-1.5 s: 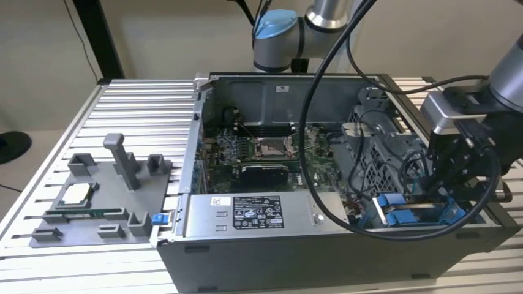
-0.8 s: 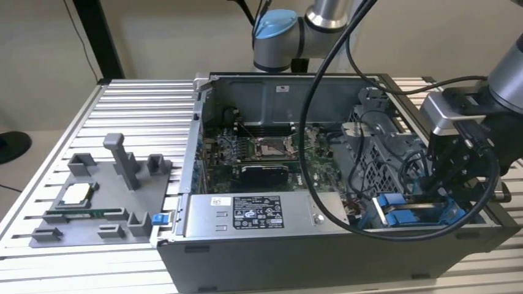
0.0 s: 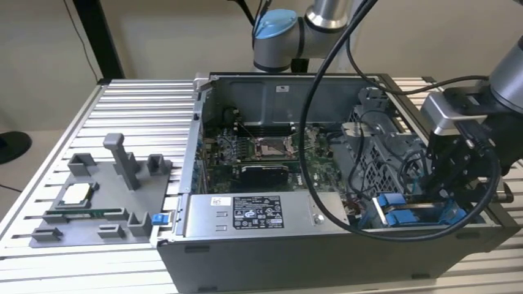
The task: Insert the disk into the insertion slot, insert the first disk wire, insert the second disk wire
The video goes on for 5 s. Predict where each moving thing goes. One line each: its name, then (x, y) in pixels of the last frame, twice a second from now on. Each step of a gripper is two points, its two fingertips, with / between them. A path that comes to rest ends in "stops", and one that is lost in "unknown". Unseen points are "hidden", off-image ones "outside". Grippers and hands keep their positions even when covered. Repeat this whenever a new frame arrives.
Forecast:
gripper: (430, 189)/(430, 189) (437, 180)/(437, 180) (445, 171)/(445, 171) (452, 162)/(452, 162) (453, 161)/(453, 161) (453, 161)/(453, 161) (453, 161)/(453, 161) (456, 161)/(456, 161) (463, 161)/(463, 161) (472, 161)/(472, 161) (478, 162)/(478, 162)

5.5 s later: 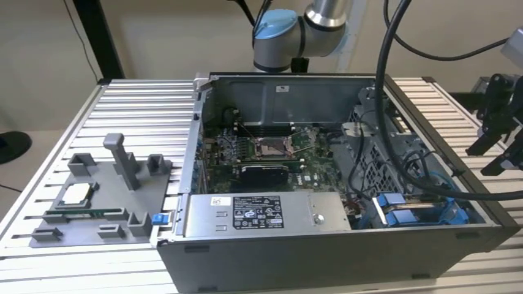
gripper: (468, 132)/(507, 184) (468, 132)/(507, 184) (468, 132)/(507, 184) (468, 132)/(506, 184) (466, 132)/(504, 184) (466, 133)/(504, 184) (466, 133)/(504, 184) (465, 135)/(502, 186) (462, 137)/(499, 188) (459, 138)/(496, 189) (456, 138)/(492, 190)

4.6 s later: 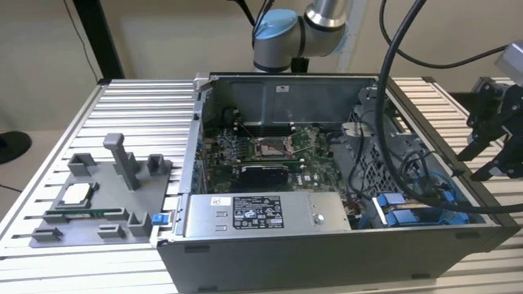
gripper: (459, 138)/(495, 189) (456, 138)/(491, 189) (453, 137)/(487, 188) (453, 137)/(487, 188) (453, 137)/(486, 188) (451, 135)/(483, 186) (450, 135)/(481, 187) (451, 137)/(483, 190) stops

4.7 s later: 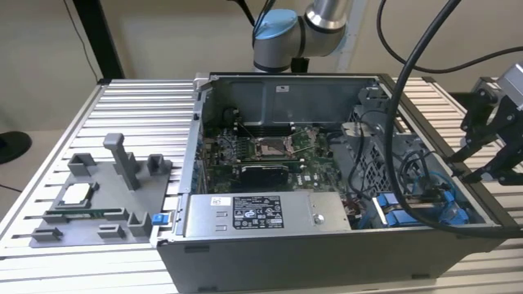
gripper: (451, 140)/(485, 193) (450, 141)/(484, 193) (450, 141)/(484, 194) (450, 142)/(484, 195) (449, 142)/(483, 195) (448, 143)/(482, 195) (448, 143)/(481, 196) (448, 144)/(481, 196) (457, 173)/(457, 173) stops

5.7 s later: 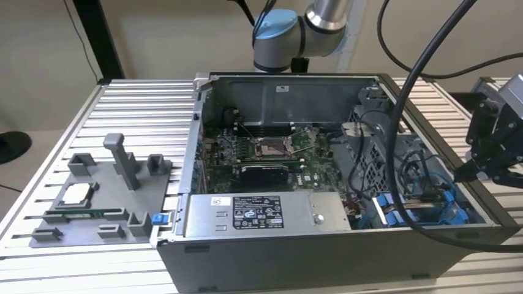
gripper: (461, 175)/(461, 175) (462, 177)/(462, 177) (452, 148)/(487, 203) (450, 151)/(484, 205) (451, 144)/(483, 199) (452, 140)/(483, 195) (450, 140)/(484, 195) (448, 142)/(484, 196) stops

